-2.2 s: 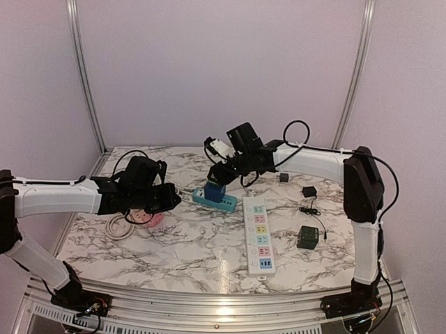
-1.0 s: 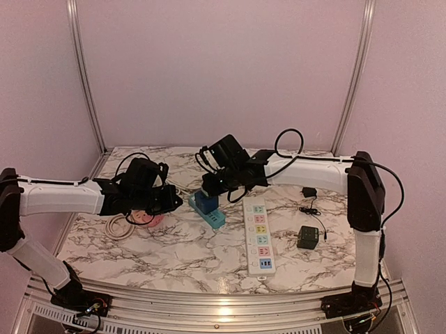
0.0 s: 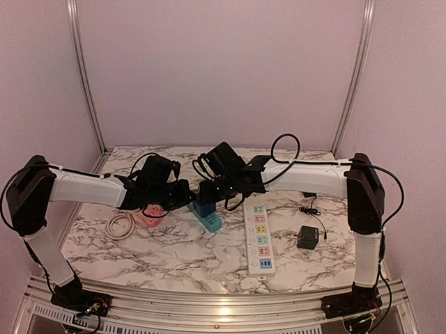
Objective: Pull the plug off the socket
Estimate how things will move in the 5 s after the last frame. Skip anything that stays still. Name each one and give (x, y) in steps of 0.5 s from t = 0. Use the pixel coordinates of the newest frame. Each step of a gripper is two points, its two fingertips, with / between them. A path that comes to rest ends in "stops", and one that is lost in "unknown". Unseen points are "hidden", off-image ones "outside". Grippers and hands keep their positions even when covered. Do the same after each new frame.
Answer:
small green plug adapter: hidden hidden hidden hidden hidden hidden hidden (217, 175) (240, 171) (267, 168) (270, 186)
blue cube adapter: (203, 205) (204, 205) (205, 204) (206, 204) (207, 205) (209, 204) (212, 204) stops
robot's left gripper: (195, 197)/(195, 197) (197, 197)/(197, 197) (197, 197)/(197, 197) (198, 197)/(198, 197) (200, 197)/(200, 197) (201, 197)/(201, 197) (204, 196)/(204, 196) (204, 196)/(204, 196) (202, 197)/(202, 197) (196, 184)/(196, 184) (193, 187)/(193, 187)
robot's right gripper: (201, 196)/(209, 193) (201, 198)/(210, 195) (203, 196)/(208, 194) (203, 196)/(208, 194) (205, 196)/(211, 194) (207, 196)/(212, 194) (210, 195)/(215, 193) (207, 180)/(213, 179) (246, 166)/(251, 166) (267, 164)/(271, 166) (269, 187)/(273, 189)

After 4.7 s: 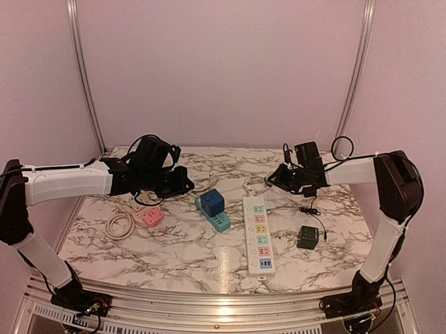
small green plug adapter: (270, 181) (271, 189) (272, 190) (272, 193) (272, 195) (272, 195) (272, 195) (272, 195) hidden hidden hidden
blue cube adapter: (213, 202) (213, 202) (213, 202) (213, 202) (213, 202) (213, 202) (213, 202) (213, 203) (208, 212) (207, 215) (207, 217)
teal power strip: (213, 213) (213, 213) (213, 213) (213, 213) (213, 213) (213, 213) (213, 213) (213, 213) (209, 222) (208, 226) (208, 227)
robot's left gripper: (193, 186)/(193, 186) (193, 187)/(193, 187) (193, 187)/(193, 187) (193, 187)/(193, 187) (192, 190)/(192, 190) (183, 198)/(183, 198) (178, 196)/(178, 196) (182, 195)/(182, 195) (188, 202)/(188, 202) (193, 209)/(193, 209) (197, 210)/(197, 210)
robot's right gripper: (269, 180)/(273, 182) (270, 187)/(273, 189) (271, 188)/(275, 191) (272, 190)/(278, 193) (272, 187)/(283, 191) (227, 179)/(247, 176) (202, 199)/(222, 190) (206, 203)/(219, 197) (201, 213)/(214, 205) (200, 220)/(213, 212) (200, 219)/(213, 212)

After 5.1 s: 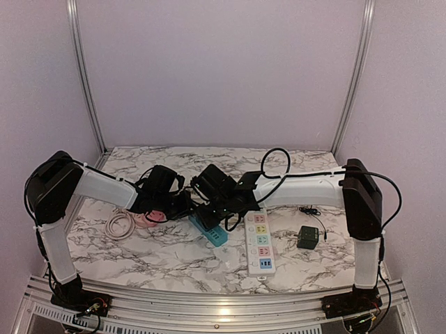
blue cube adapter: (207, 217) (207, 216) (208, 216) (210, 214) (213, 213) (213, 214) (213, 214) (214, 214) (217, 212) (219, 213) (227, 198)
teal power strip: (208, 227) (208, 227) (209, 226) (210, 225) (213, 224) (213, 225) (213, 225) (214, 225) stops
robot's right gripper: (199, 219)/(213, 211) (199, 217)/(212, 210) (200, 216)/(214, 208) (204, 213)/(218, 207) (206, 213)/(220, 206) (207, 214)/(220, 208) (207, 214)/(221, 208) (208, 213)/(222, 207) (210, 212)/(224, 206) (212, 213)/(226, 207) (220, 198)/(234, 193)

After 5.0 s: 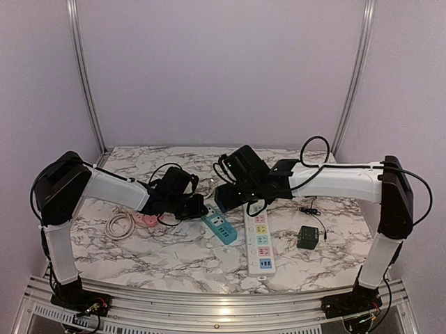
blue cube adapter: (227, 198) (229, 196) (237, 174) (224, 160) (223, 169) (227, 170) (231, 171) (234, 172) (234, 172) (234, 172) hidden
pink plug adapter: (153, 216) (153, 216) (153, 216) (153, 216) (153, 216) (153, 216) (153, 216) (153, 216) (153, 216) (158, 225) (171, 234)
round pale pink socket with cord: (146, 214) (146, 214) (146, 214) (146, 214) (146, 214) (146, 214) (146, 214) (146, 214) (146, 214) (153, 221) (165, 231)
white plug adapter: hidden (139, 201) (139, 201) (139, 201) (139, 201) (139, 201) (139, 201) (139, 201) (139, 201) (148, 207) (159, 216)
robot's left gripper: (205, 213)/(205, 213) (205, 212)/(205, 212) (199, 205)/(199, 205) (185, 198)/(185, 198) (180, 200)/(180, 200) (176, 198)/(176, 198) (174, 196)/(174, 196) (150, 184)/(150, 184) (131, 194)/(131, 194) (139, 207)/(139, 207) (151, 221)/(151, 221)
robot's right gripper: (220, 198)/(234, 193) (223, 194)/(237, 190) (232, 170)/(245, 171) (222, 156)/(232, 160) (222, 166)/(230, 170) (222, 169)/(235, 175) (224, 171)/(239, 175) (229, 168)/(247, 171) (223, 166)/(243, 165) (214, 177)/(235, 173) (193, 208)/(214, 200)

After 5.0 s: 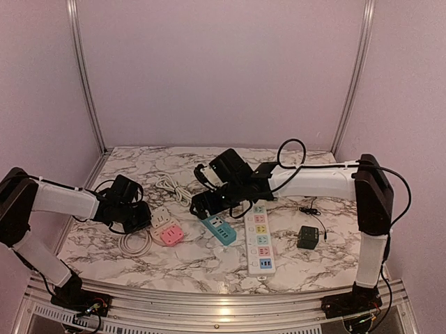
pink plug adapter: (172, 235) (178, 245) (181, 243) (198, 234) (199, 233) (199, 233) (200, 233) (199, 231) (185, 232) (185, 227) (185, 226)
round pale pink socket with cord: (166, 232) (173, 239) (177, 238) (191, 232) (191, 231) (192, 231) (192, 231) (188, 232) (174, 236) (174, 234) (174, 232)
white plug adapter: (160, 217) (170, 225) (172, 224) (185, 218) (185, 218) (185, 217) (185, 218) hidden hidden hidden hidden
robot's left gripper: (152, 222)/(152, 222) (158, 225)/(158, 225) (160, 242)/(160, 242) (181, 238)/(181, 238) (172, 201)/(184, 202) (175, 207)/(190, 211) (182, 212)/(190, 214) (179, 221)/(182, 221) (159, 229)/(163, 228) stops
robot's right gripper: (192, 210)/(214, 202) (204, 231)/(221, 225) (201, 241)/(214, 235) (203, 238)/(216, 232) (206, 237)/(220, 231) (209, 235)/(223, 230) (211, 232)/(225, 227) (211, 231)/(225, 227) (199, 226)/(212, 224) (192, 228)/(204, 228) (183, 226)/(195, 228)

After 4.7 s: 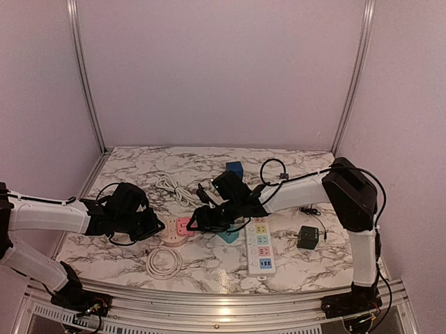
pink plug adapter: (185, 226) (185, 225) (186, 224) (186, 224) (188, 221) (189, 219) (189, 219) (190, 219) (186, 216) (178, 208) (190, 217)
round pale pink socket with cord: (174, 232) (174, 232) (176, 231) (176, 231) (177, 229) (179, 228) (180, 228) (180, 228) (181, 228) (181, 228) (178, 229)
robot's right gripper: (188, 228)/(201, 229) (183, 224)/(193, 226) (183, 222)/(190, 225) (180, 221)/(186, 224) (184, 223)/(185, 224) (185, 221)/(187, 222) (185, 220)/(187, 221) (185, 220)/(187, 221) (186, 220)/(188, 221) (171, 207)/(172, 208) (189, 213)/(191, 213)

